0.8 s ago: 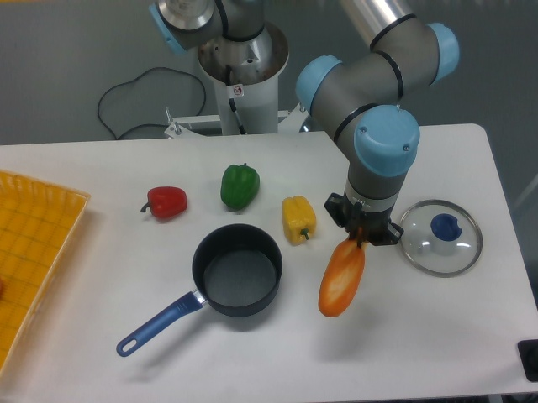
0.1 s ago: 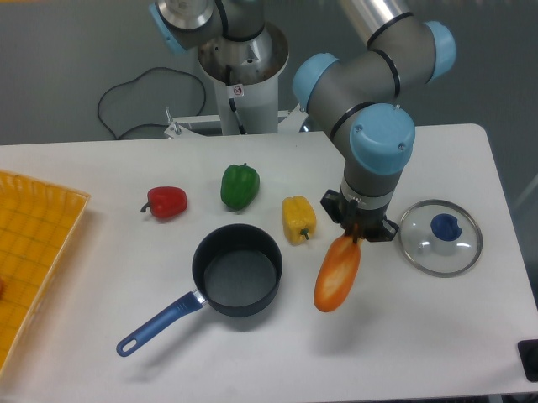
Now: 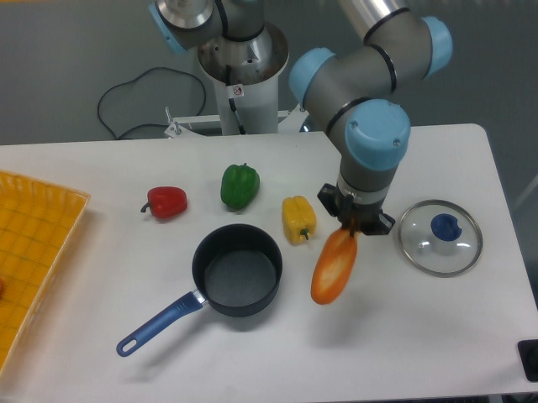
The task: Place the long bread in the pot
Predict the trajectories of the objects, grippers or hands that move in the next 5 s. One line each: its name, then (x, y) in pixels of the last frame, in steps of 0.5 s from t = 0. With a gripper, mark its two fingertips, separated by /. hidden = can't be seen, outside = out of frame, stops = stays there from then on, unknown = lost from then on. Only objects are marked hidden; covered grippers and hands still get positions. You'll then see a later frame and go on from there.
long bread loaf: (351, 230) (318, 193) (289, 177) (276, 191) (272, 209) (265, 223) (260, 234) (256, 241) (254, 245) stops
gripper: (350, 234)/(350, 234) (325, 185)/(325, 185) (285, 169)/(285, 169) (277, 189)/(277, 189) (274, 209)/(274, 209) (266, 224)/(266, 224) (262, 237)/(262, 237) (259, 246)/(253, 243) (271, 260)/(242, 245) (277, 263)/(239, 243) (295, 255)/(253, 236)

